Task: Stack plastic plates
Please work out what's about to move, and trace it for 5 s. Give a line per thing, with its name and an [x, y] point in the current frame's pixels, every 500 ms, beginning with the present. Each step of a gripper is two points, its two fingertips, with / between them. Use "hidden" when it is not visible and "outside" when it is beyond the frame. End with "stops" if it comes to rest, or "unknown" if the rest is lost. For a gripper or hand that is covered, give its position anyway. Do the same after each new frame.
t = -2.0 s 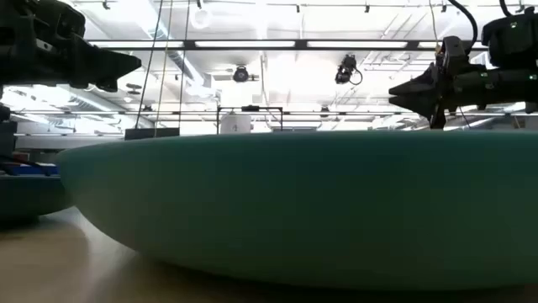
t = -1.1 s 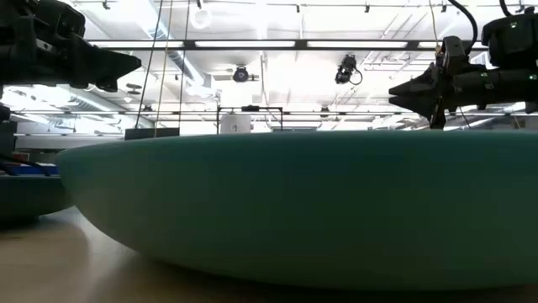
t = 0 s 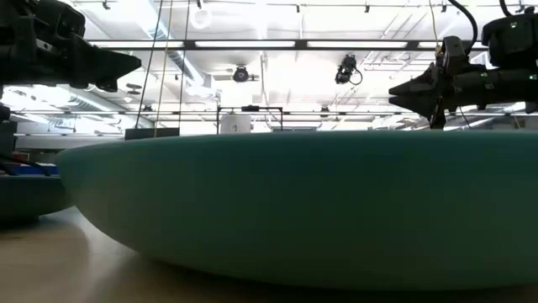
robot's left gripper: [140, 64]/[137, 62] [140, 55]/[137, 52] [137, 28]/[134, 23] [138, 24]/[135, 19] [161, 45]/[159, 40] [171, 69]/[166, 58] [173, 69]/[165, 54] [171, 68]/[159, 50] [157, 49]/[131, 27] [130, 59]/[77, 41] [114, 134]/[36, 136]
robot's right gripper: [389, 91]/[389, 99] [389, 91]/[389, 99] [390, 79]/[390, 87] [391, 66]/[389, 76] [378, 47]/[376, 56] [370, 64]/[368, 73] [367, 65]/[367, 73] [347, 67]/[348, 73] [341, 49]/[343, 55] [346, 48]/[347, 55] [346, 47]/[347, 54]

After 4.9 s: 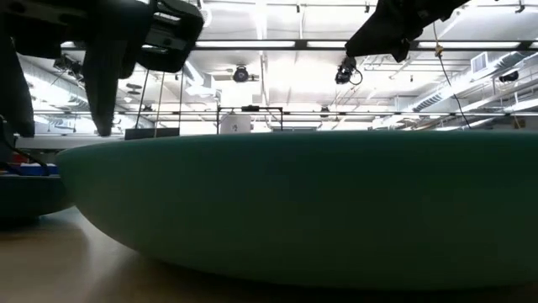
large green plate: [332, 209] [335, 189] [337, 169] [287, 126] [235, 171] [227, 182] stops
dark grey-green plate: [12, 199] [12, 199] [12, 199] [12, 199] [12, 199] [12, 199] [12, 199] [12, 199] [12, 199] [12, 199] [23, 170]
robot's left gripper: [105, 127]/[29, 127] [115, 199]/[57, 209] [123, 180]/[118, 182] [184, 121]/[181, 122] [169, 167]/[167, 168] [180, 167]/[176, 169] [183, 130]/[170, 130] [70, 112]/[37, 96] outside outside outside
robot's right gripper: [346, 47]/[347, 54] [346, 47]/[347, 54] [345, 47]/[346, 53] [344, 45]/[345, 52] [346, 41]/[346, 48] [344, 37]/[344, 44] [344, 36]/[344, 44] [340, 43]/[341, 50] [325, 30]/[328, 35] [321, 24]/[324, 28] [320, 22]/[322, 26]

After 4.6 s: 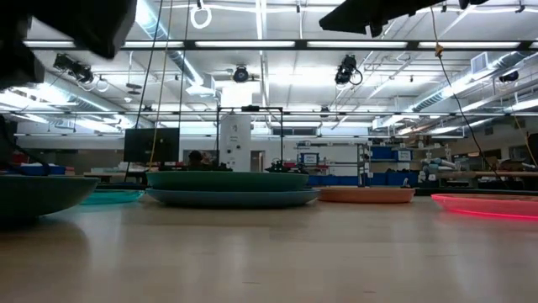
dark grey-green plate: [12, 199] [26, 163] [40, 126] [89, 107] [165, 121] [207, 149] [231, 166] [225, 171] hidden hidden hidden
robot's left gripper: outside outside outside [31, 87]/[29, 87] [165, 111]/[164, 112] [218, 139]/[217, 140] [208, 167]/[207, 168] [204, 173]/[203, 173] [208, 165]/[201, 169] [224, 122]/[217, 123] [209, 132]/[200, 134]
robot's right gripper: [320, 23]/[323, 26] [319, 21]/[321, 25] [320, 24]/[322, 28] [320, 26]/[322, 30] [329, 31]/[330, 35] [360, 43]/[359, 48] [377, 41]/[374, 47] [379, 38]/[376, 46] [376, 70]/[373, 75] [367, 137]/[364, 135] [365, 179]/[362, 175]

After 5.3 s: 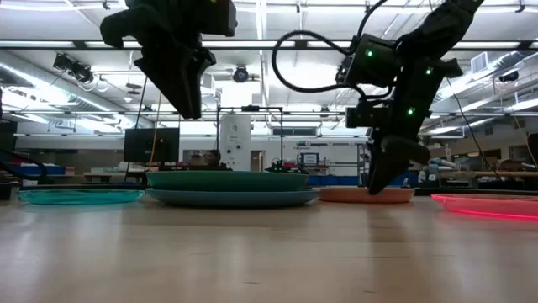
orange plate: [364, 194] [367, 194] [351, 164] [328, 131] [314, 121] [310, 116] [303, 109] [260, 130] [233, 145] [218, 154] hidden
robot's left gripper: [197, 117]/[189, 117] [191, 110]/[184, 110] [229, 96]/[225, 96] [267, 92]/[261, 99] [284, 89]/[273, 103] [279, 93]/[271, 102] [270, 101]/[266, 104] [236, 116]/[232, 119] [206, 137]/[204, 141] [206, 144]/[199, 153] [190, 134]/[181, 143]
robot's right gripper: [370, 194]/[368, 189] [374, 204]/[374, 203] [366, 158]/[366, 158] [347, 114]/[346, 115] [337, 97]/[336, 98] [336, 91]/[334, 92] [331, 82]/[325, 87] [356, 53]/[349, 62] [363, 47]/[356, 56] stops

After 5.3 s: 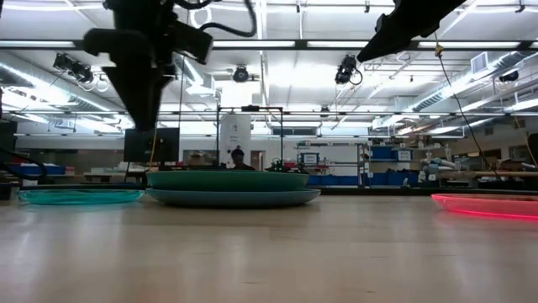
translucent teal plate: [81, 197] [81, 197] [81, 197] [81, 196] [82, 191] [113, 173] [187, 141] [221, 147] [224, 173] hidden hidden
robot's left gripper: [151, 128]/[143, 130] [99, 151]/[88, 159] [88, 187]/[81, 200] [82, 202]/[80, 205] [78, 197]/[78, 197] [96, 167]/[96, 167] [165, 135]/[165, 135] [193, 143]/[192, 144] [200, 146]/[190, 151] [180, 144]/[171, 150] [172, 165]/[165, 172]
robot's right gripper: [366, 50]/[358, 59] [369, 47]/[360, 57] [365, 43]/[357, 53] [365, 43]/[357, 53] [365, 43]/[357, 53] [365, 43]/[357, 53] [364, 40]/[355, 51] [364, 40]/[356, 50] [364, 40]/[356, 50] [365, 40]/[356, 51] [367, 33]/[357, 45]

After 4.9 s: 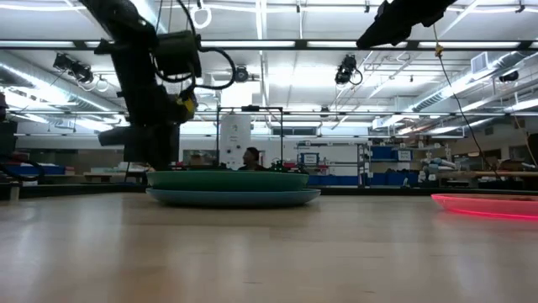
robot's left gripper: [169, 163]/[160, 170] [165, 174]/[158, 181] [174, 181]/[166, 188] [172, 191]/[166, 198] [168, 196]/[167, 197] [169, 189]/[169, 189] [178, 171]/[178, 171] [202, 152]/[202, 152] [196, 155]/[195, 155] [187, 163]/[181, 166] [194, 156]/[189, 158]
robot's right gripper: [368, 34]/[358, 46] [364, 30]/[355, 42] [363, 27]/[354, 40] [363, 27]/[354, 40] [363, 27]/[354, 40] [363, 27]/[354, 40] [364, 27]/[355, 40] [366, 29]/[357, 42] [371, 35]/[361, 49] [386, 95]/[376, 104] [432, 148]/[417, 150]

